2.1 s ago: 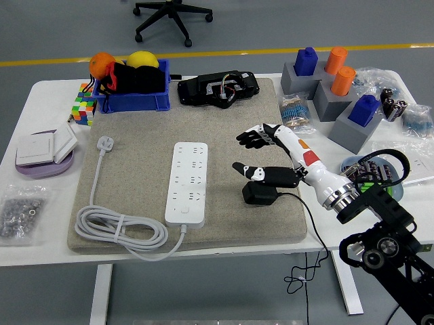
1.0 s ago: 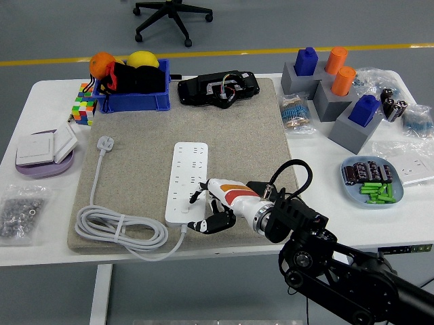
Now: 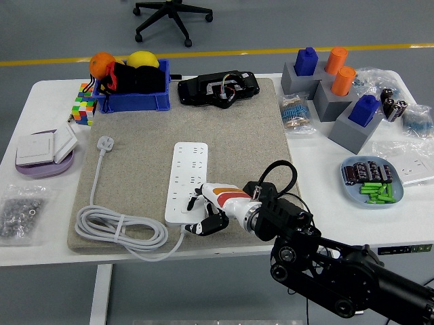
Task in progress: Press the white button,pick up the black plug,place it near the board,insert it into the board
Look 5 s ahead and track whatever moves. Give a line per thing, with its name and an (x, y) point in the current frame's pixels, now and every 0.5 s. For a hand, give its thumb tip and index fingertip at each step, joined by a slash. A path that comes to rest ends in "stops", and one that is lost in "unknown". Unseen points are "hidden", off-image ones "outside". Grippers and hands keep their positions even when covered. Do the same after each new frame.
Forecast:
robot hand: (185, 227)/(189, 209) (185, 227)/(187, 207) (183, 225)/(185, 206) (186, 208)/(188, 187) (199, 175)/(201, 153) (237, 180)/(242, 142) (250, 188)/(253, 160) (251, 197)/(256, 178) (252, 202)/(259, 184) (252, 204)/(260, 186) (252, 206)/(260, 187)
human hand on the right: outside outside outside outside (163, 118)/(205, 128) (171, 153)/(210, 156) stops

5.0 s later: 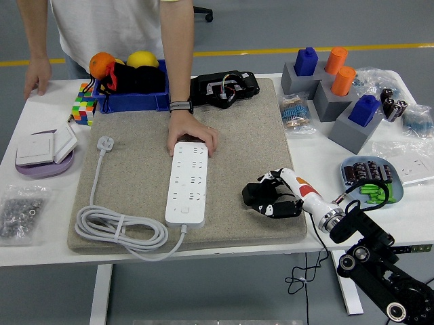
black plug: (260, 194) (260, 196) (254, 190) (236, 182) (213, 182) (202, 186) (202, 189) stops
robot hand: (252, 206)/(260, 187) (255, 206)/(258, 188) (250, 201)/(253, 182) (234, 194)/(235, 173) (212, 194)/(211, 174) (200, 197)/(199, 177) (200, 198)/(198, 180) stops
human hand on the left: (41, 94)/(26, 99) (41, 94)/(26, 99) (35, 96)/(22, 100) (31, 98)/(19, 102) stops

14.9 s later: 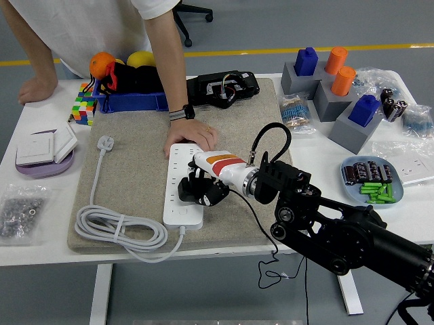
black plug: (195, 190) (196, 189) (201, 191) (198, 191) (201, 188) (200, 190) (200, 191) (197, 190) (198, 187) (202, 184) (201, 191)
robot hand: (196, 200)/(191, 183) (197, 199)/(193, 182) (203, 202)/(199, 185) (199, 201)/(195, 184) (202, 198)/(198, 182) (202, 200)/(197, 184) (202, 201)/(197, 185) (199, 199)/(194, 184) (201, 197)/(195, 181) (205, 194)/(200, 178) (204, 202)/(199, 185)

